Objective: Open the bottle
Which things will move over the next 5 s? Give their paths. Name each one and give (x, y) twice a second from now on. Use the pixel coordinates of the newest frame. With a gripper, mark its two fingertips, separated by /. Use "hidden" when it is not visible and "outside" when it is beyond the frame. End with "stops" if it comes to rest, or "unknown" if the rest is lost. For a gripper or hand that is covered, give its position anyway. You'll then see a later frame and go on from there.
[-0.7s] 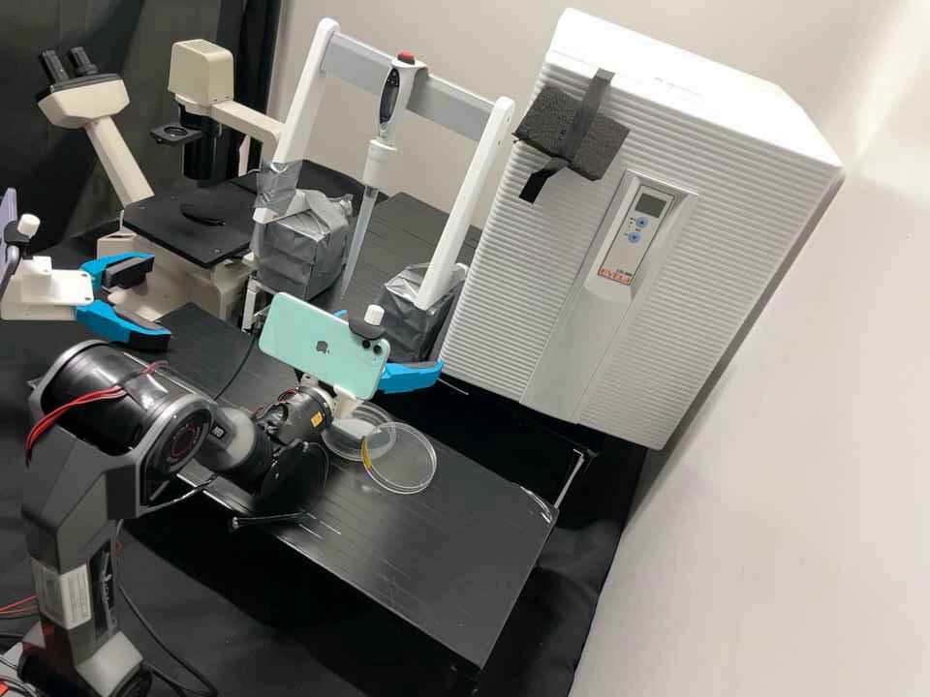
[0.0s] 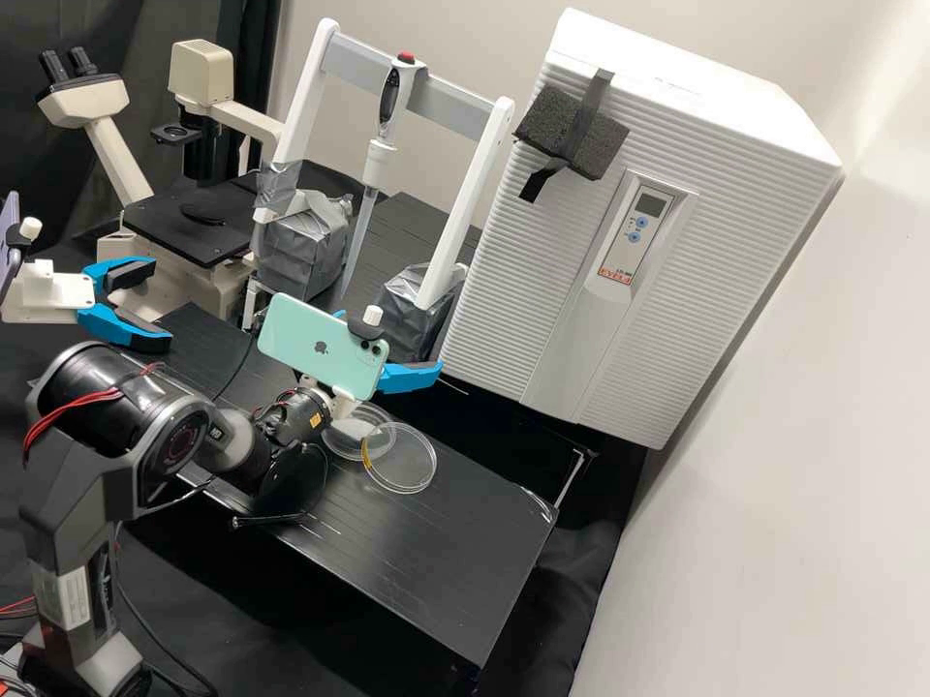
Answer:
robot's right gripper: (446, 374)/(329, 306) (412, 347)/(282, 281) (354, 330)/(216, 287) (359, 332)/(226, 290) (332, 322)/(299, 310) (334, 323)/(302, 312) (335, 323)/(303, 311) (335, 323)/(303, 312) (335, 323)/(303, 312) (336, 321)/(303, 309) (340, 311)/(307, 298)

